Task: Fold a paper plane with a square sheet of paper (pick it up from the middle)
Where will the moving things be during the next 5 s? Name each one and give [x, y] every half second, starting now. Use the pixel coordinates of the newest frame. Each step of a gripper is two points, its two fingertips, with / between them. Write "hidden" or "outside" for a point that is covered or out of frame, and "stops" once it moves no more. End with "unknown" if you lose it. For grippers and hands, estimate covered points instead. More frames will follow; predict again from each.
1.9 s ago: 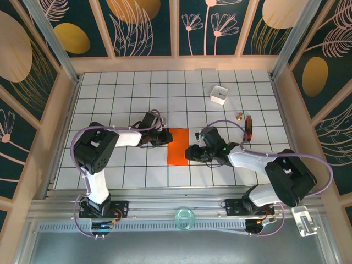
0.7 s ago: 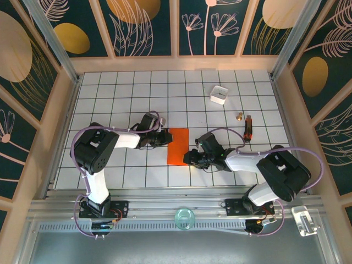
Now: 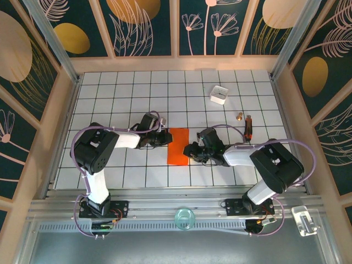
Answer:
orange folded paper: [178, 146] [178, 146] [180, 147] [182, 148] [182, 149] [182, 149] [184, 152] [186, 154] stops
robot's left gripper: [172, 140]/[172, 140] [172, 140]/[172, 140] [169, 146]/[177, 148] [178, 157]/[188, 167] [185, 157]/[188, 160] [187, 159]/[187, 159] [188, 160]/[188, 161] [191, 161]/[191, 161] [186, 156]/[187, 156] [181, 153]/[181, 153] [181, 156]/[181, 156]
robot's right gripper: [184, 153]/[187, 155] [185, 149]/[185, 149] [187, 147]/[187, 147] [188, 148]/[188, 148] [188, 148]/[188, 148] [189, 149]/[189, 149] [196, 137]/[199, 139] [188, 136]/[190, 137] [189, 140]/[191, 140] stops

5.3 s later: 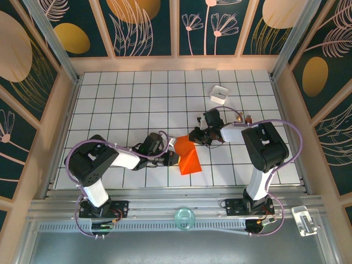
robot's right gripper: [189, 140]/[191, 140] [189, 140]/[191, 140] [189, 140]/[191, 140] [189, 140]/[191, 140] [189, 140]/[191, 140] [189, 135]/[191, 136] [194, 145]/[196, 146] [194, 150]/[197, 150] [187, 160]/[188, 160] [182, 165]/[182, 165] [181, 169]/[181, 169]

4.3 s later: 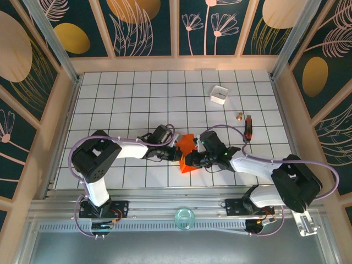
robot's right gripper: [185, 163]/[185, 163] [181, 168]/[181, 168] [181, 170]/[182, 170] [182, 171]/[182, 171] [182, 173]/[182, 173] [183, 166]/[183, 166] [183, 164]/[183, 164] [183, 167]/[183, 167] [182, 172]/[182, 172] [183, 170]/[183, 170] [186, 156]/[186, 156]

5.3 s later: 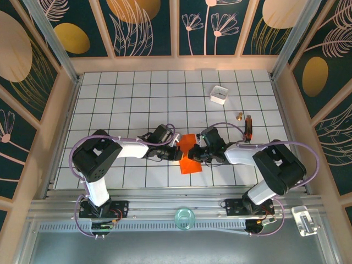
robot's left gripper: [181, 157]/[181, 157] [181, 157]/[181, 157] [181, 158]/[181, 158] [181, 157]/[181, 157] [181, 157]/[181, 157] [181, 157]/[181, 157] [177, 152]/[182, 153] [179, 159]/[181, 159] [184, 166]/[184, 166] stops
robot's right gripper: [188, 157]/[188, 157] [191, 156]/[191, 156] [191, 152]/[191, 152] [194, 152]/[194, 152] [192, 150]/[192, 150] [192, 154]/[192, 154] [192, 154]/[192, 154] [192, 154]/[192, 154] [192, 154]/[192, 154] [192, 154]/[192, 154] [189, 152]/[189, 152]

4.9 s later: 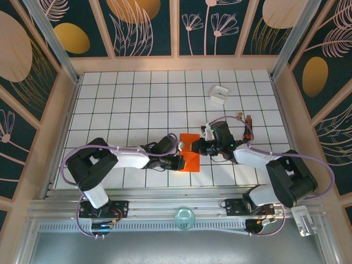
robot's left gripper: [183, 166]/[183, 166] [183, 166]/[183, 166] [183, 166]/[183, 166] [183, 166]/[184, 166] [184, 166]/[184, 166] [184, 166]/[184, 166] [183, 165]/[186, 165] [194, 156]/[195, 156] [195, 156]/[195, 156] [188, 161]/[188, 161] [191, 160]/[191, 160]
robot's right gripper: [191, 149]/[191, 149] [187, 160]/[187, 160] [191, 158]/[191, 158] [197, 154]/[197, 154] [205, 148]/[205, 148] [197, 149]/[197, 149] [195, 154]/[195, 154] stops

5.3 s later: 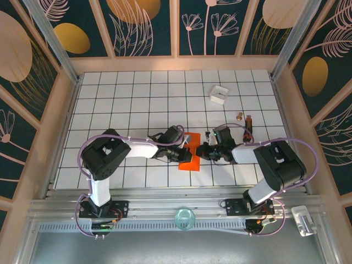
orange folded paper: [190, 151] [187, 154] [185, 156] stops
robot's left gripper: [190, 160]/[191, 160] [184, 166]/[185, 166] [188, 162]/[188, 162] [182, 160]/[182, 160] [178, 168]/[178, 168] [178, 168]/[178, 168] [179, 166]/[181, 165] [187, 159]/[187, 159] [181, 167]/[182, 167] [185, 164]/[185, 164] [183, 167]/[184, 167]
robot's right gripper: [196, 154]/[196, 154] [196, 154]/[196, 154] [200, 151]/[200, 151] [193, 151]/[193, 151] [188, 157]/[188, 157] stops

